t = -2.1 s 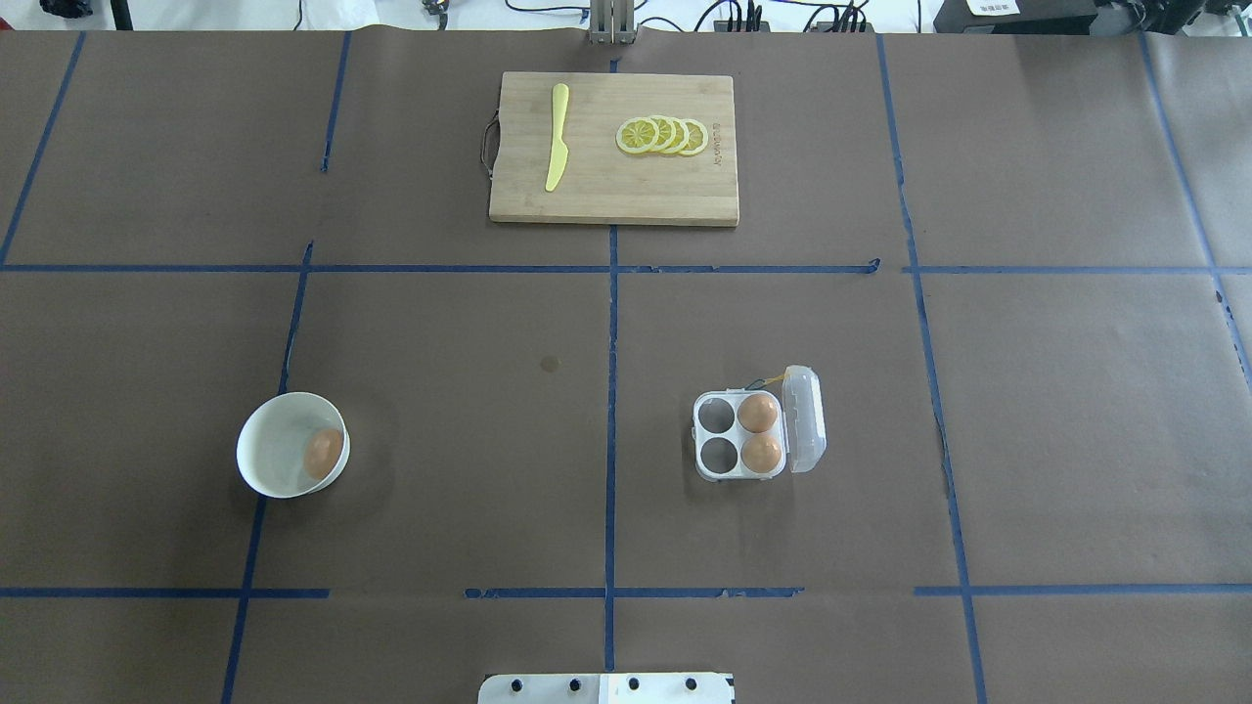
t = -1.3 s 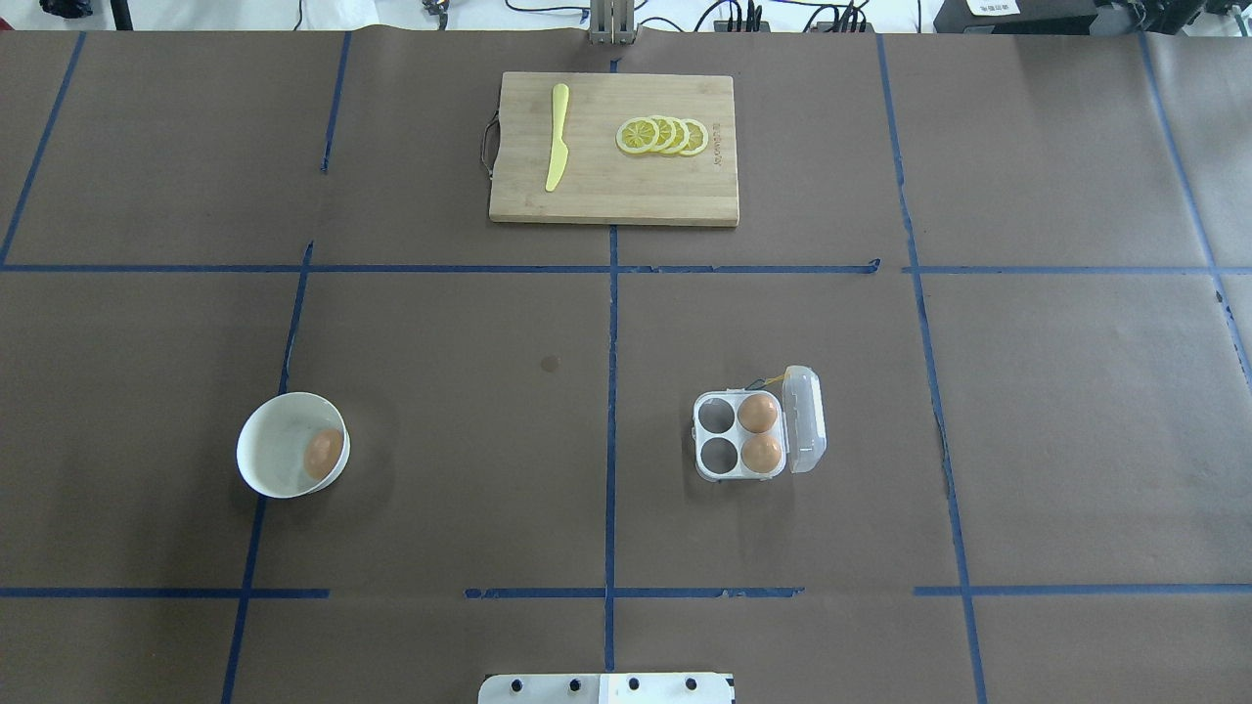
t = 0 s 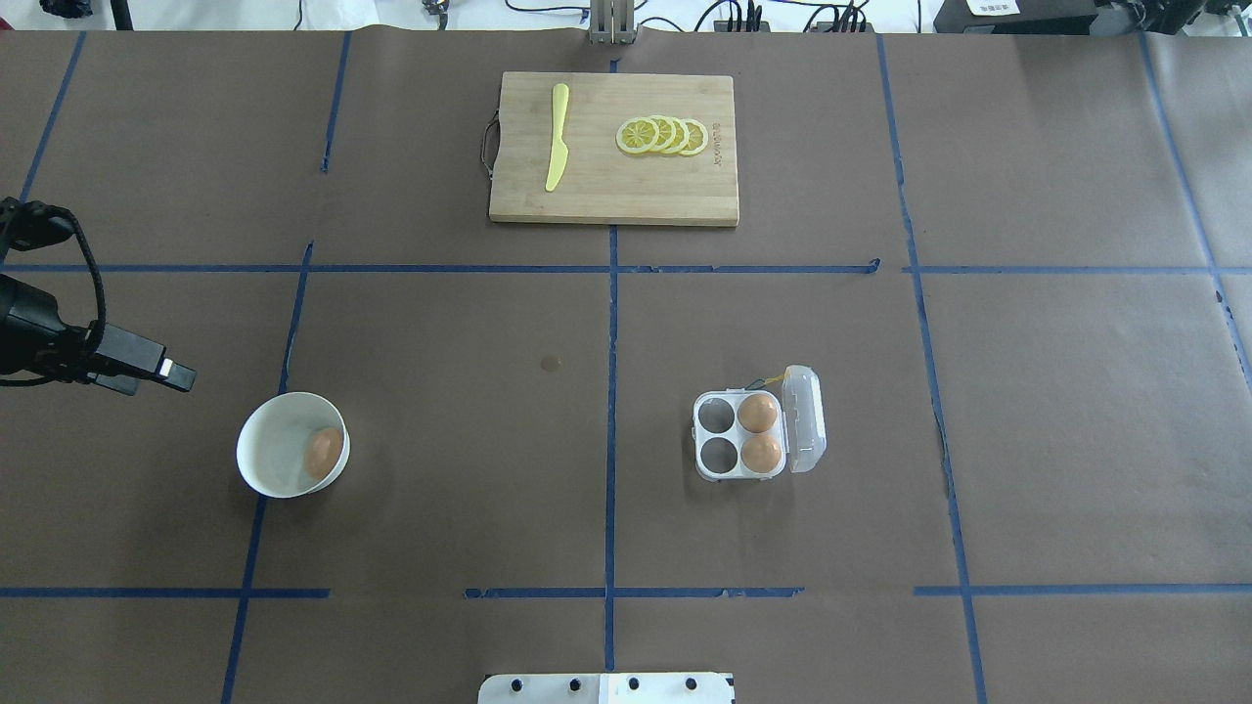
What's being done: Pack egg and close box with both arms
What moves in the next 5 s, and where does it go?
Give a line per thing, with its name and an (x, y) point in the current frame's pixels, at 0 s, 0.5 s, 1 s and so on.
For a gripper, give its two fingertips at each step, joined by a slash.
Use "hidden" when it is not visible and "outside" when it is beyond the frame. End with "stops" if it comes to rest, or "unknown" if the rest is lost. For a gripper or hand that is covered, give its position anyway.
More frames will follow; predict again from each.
robot's left gripper: (125, 383)/(179, 381) (199, 404)/(245, 396) (245, 420)/(289, 412) (265, 427)/(309, 420) (275, 442)/(319, 437) (289, 440)/(332, 436) (291, 445)/(333, 440) (294, 444)/(333, 440) (299, 445)/(327, 443) (291, 444)/(319, 442) (291, 431)/(319, 428)

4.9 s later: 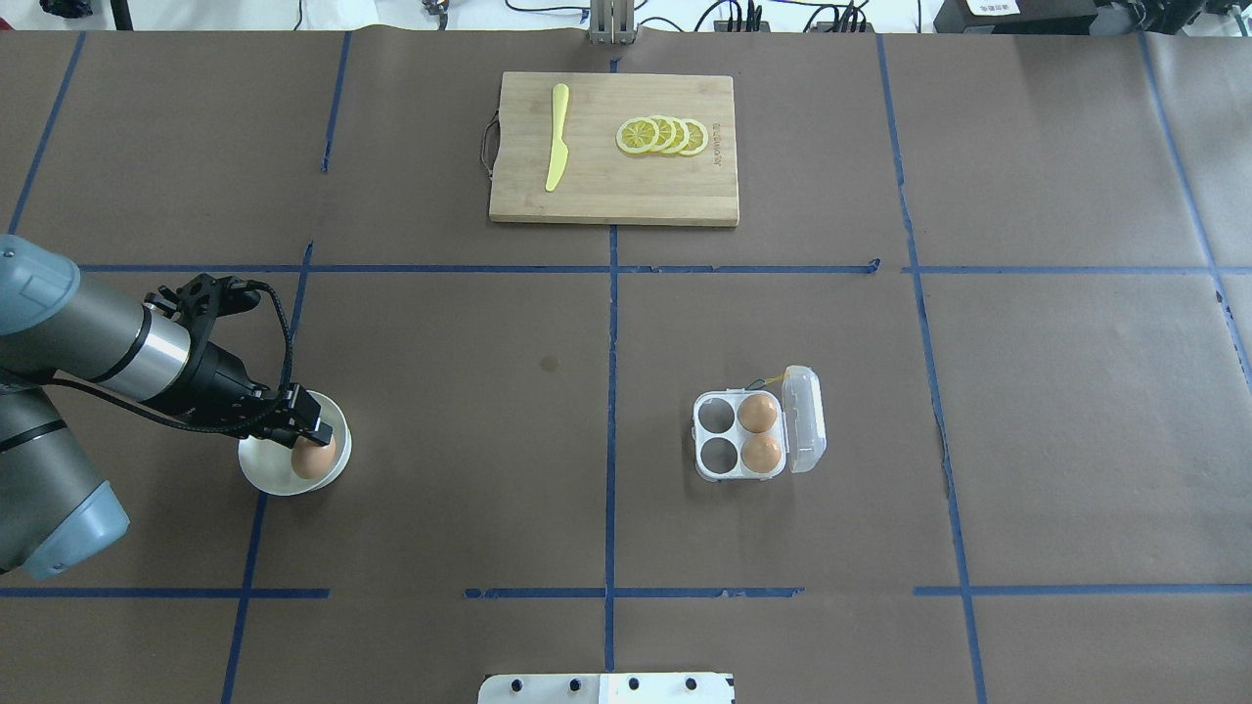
brown egg: (313, 454) (310, 429) (433, 380) (598, 373) (683, 408) (711, 417) (721, 427) (728, 446) stops
robot's left gripper: (291, 438)/(320, 435) (291, 408)/(319, 405) (397, 364)/(427, 361) (576, 355)/(609, 354) (670, 388)/(704, 389) (695, 395)/(729, 397) (697, 402)/(731, 405) (700, 411)/(733, 414) (692, 411)/(740, 415) (671, 371)/(730, 374) (541, 302)/(592, 307)

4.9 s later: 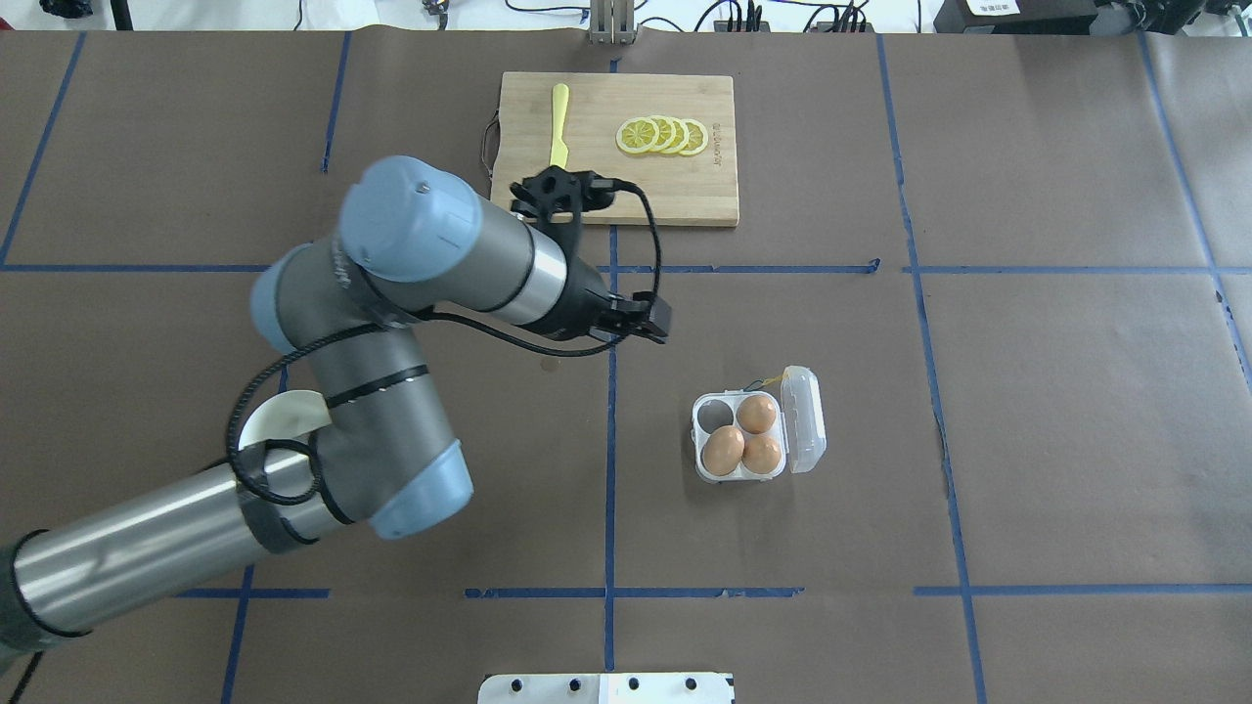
robot's left gripper: (578, 318)/(630, 322) (388, 224)/(434, 235) (231, 178)/(274, 195) (171, 183)/(212, 206) (167, 184)/(208, 207) (91, 170)/(130, 199) outside outside outside outside outside
robot's right gripper: outside (1137, 286)/(1190, 297) (925, 325)/(983, 340) (719, 383)/(784, 402) (643, 394)/(720, 414) (764, 336)/(838, 361) (1042, 250)/(1117, 257) outside outside outside outside

